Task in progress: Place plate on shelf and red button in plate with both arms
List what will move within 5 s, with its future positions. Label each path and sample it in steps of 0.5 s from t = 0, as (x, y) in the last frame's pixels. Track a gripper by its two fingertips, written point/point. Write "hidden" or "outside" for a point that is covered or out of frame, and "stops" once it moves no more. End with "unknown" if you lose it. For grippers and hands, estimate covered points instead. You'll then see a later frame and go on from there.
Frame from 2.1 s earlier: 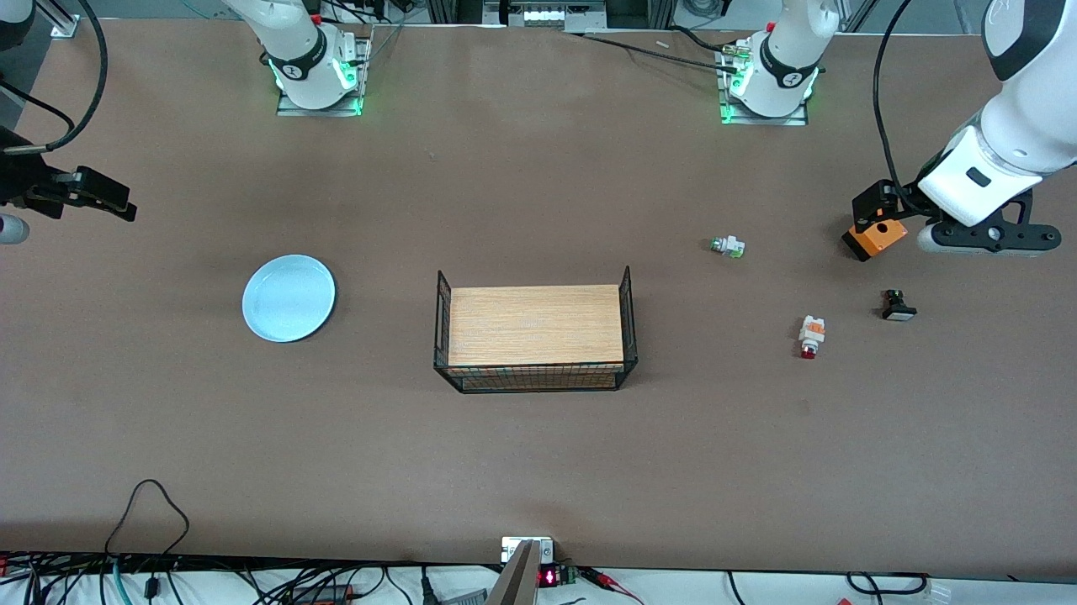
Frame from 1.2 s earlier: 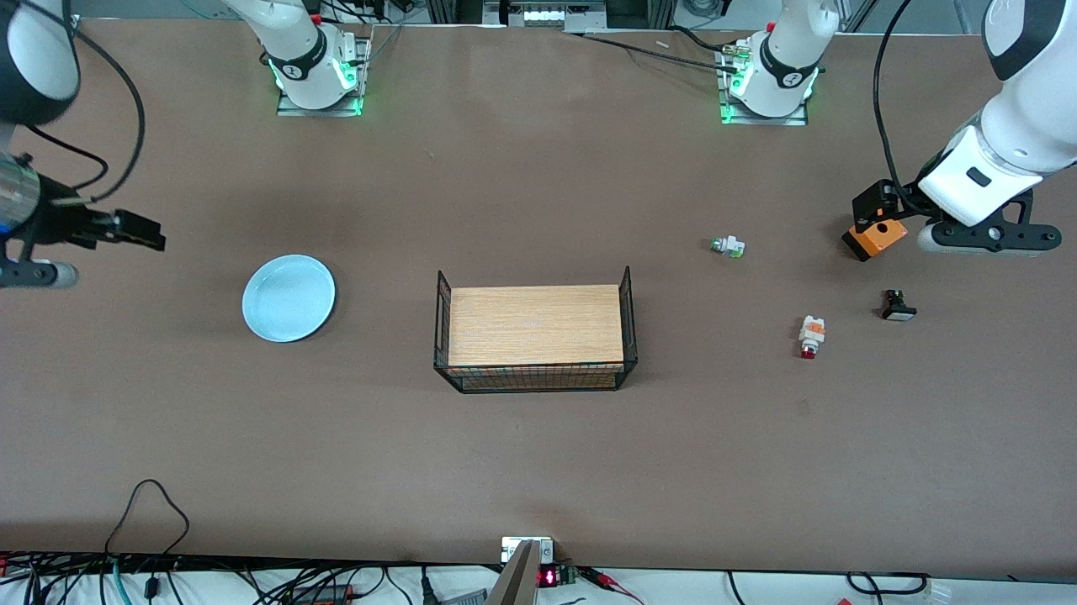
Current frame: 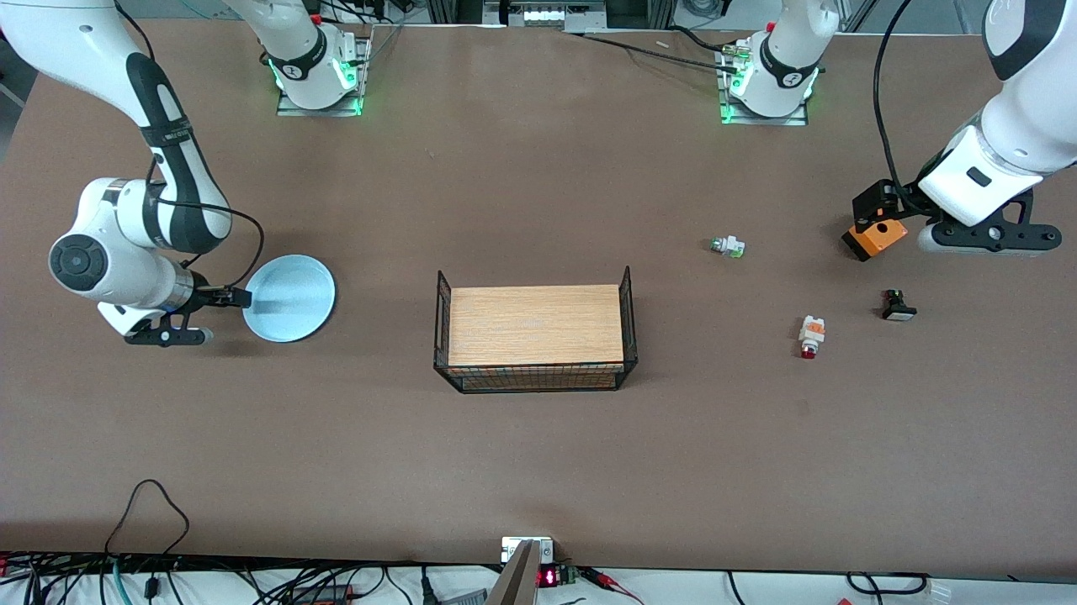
light blue plate: (288, 297) (288, 294) (289, 289) (293, 289) (287, 279) (331, 279) (414, 264) (478, 260) (503, 280) (513, 285) (519, 291)
robot's left gripper: (859, 227)/(925, 230) (859, 227)/(925, 230) (859, 227)/(925, 230) (859, 227)/(925, 230) (859, 227)/(925, 230) (859, 227)/(925, 230) (861, 227)/(927, 230) (862, 227)/(928, 229) (862, 226)/(928, 228) (853, 218)/(916, 220) (839, 269)/(894, 272)
robot's right gripper: (196, 303)/(243, 304) (226, 292)/(255, 293) (244, 289)/(247, 289) (242, 281)/(244, 281) (233, 269)/(234, 269) (277, 253)/(278, 253) (369, 224)/(370, 224) (430, 222)/(431, 223) (459, 245)/(461, 246) (471, 246)/(473, 247) (474, 259)/(475, 260)

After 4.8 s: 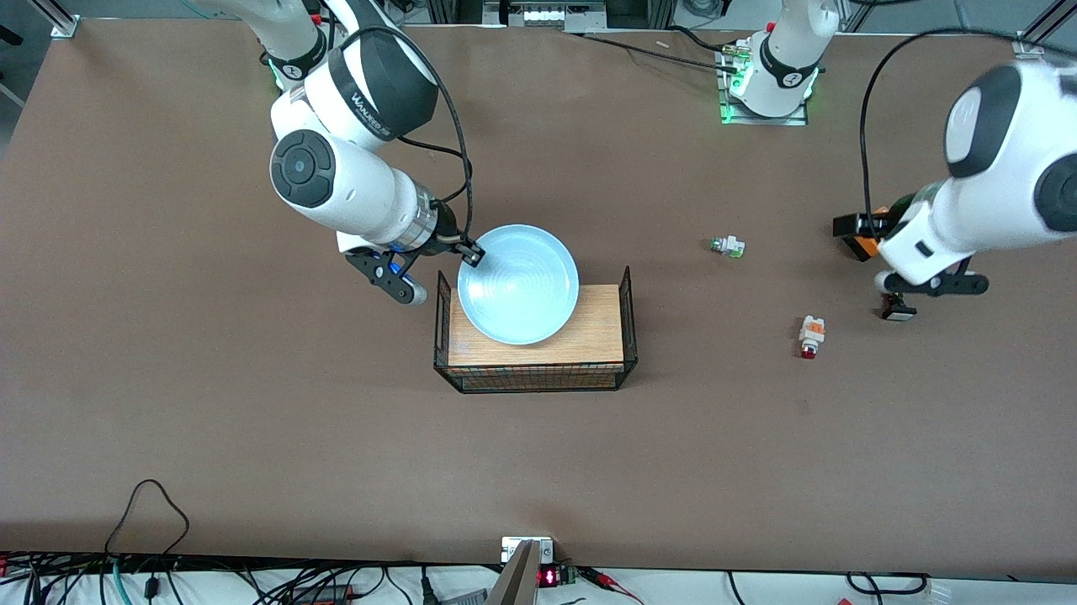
light blue plate: (518, 284) (520, 298) (521, 306) stops
red button with white body: (811, 336) (811, 336) (811, 336) (809, 337) (808, 338) hidden hidden hidden (542, 289) (528, 302) (528, 304)
robot's left gripper: (841, 232)/(899, 232) (834, 302)/(886, 310) (800, 327)/(846, 337) (787, 332)/(823, 340) (797, 336)/(816, 340) (823, 314)/(845, 320) (768, 273)/(792, 281) (606, 247)/(631, 253) (522, 286)/(544, 292) (515, 292)/(539, 300) (518, 278)/(569, 293)
robot's right gripper: (472, 249)/(473, 250) (477, 270)/(478, 270) (477, 273)/(478, 274) (474, 276)/(481, 281) (430, 259)/(465, 284) (334, 268)/(381, 291) (200, 288)/(258, 299) (84, 271)/(147, 273) (77, 242)/(141, 243) (84, 246)/(149, 245) (91, 224)/(153, 225)

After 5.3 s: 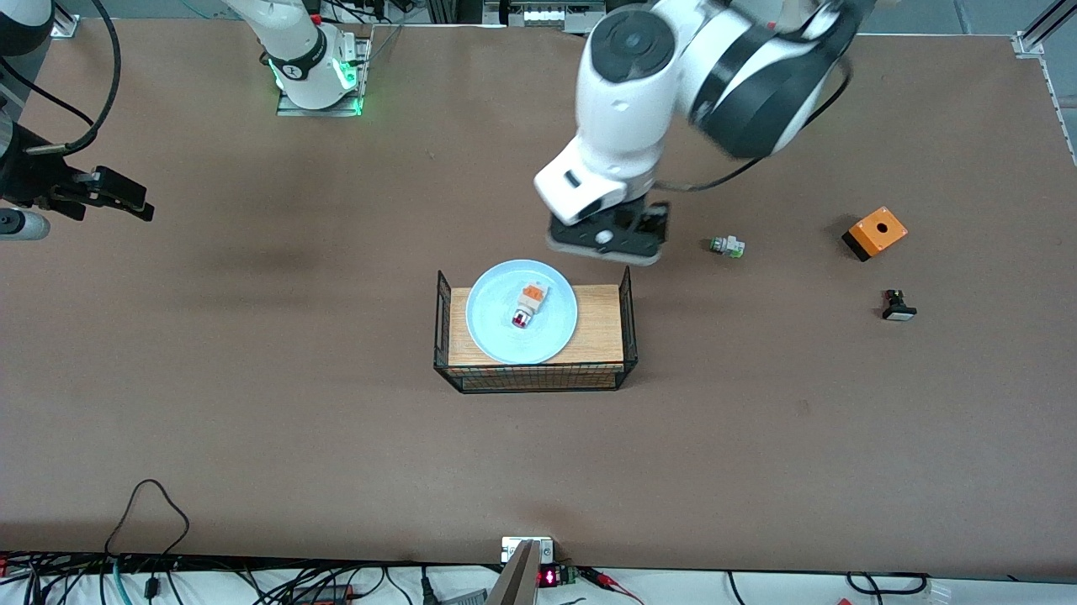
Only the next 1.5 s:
robot's left gripper: (578, 236)/(638, 246) (740, 228)/(812, 225) (850, 229)/(919, 232) (876, 217)/(942, 217)

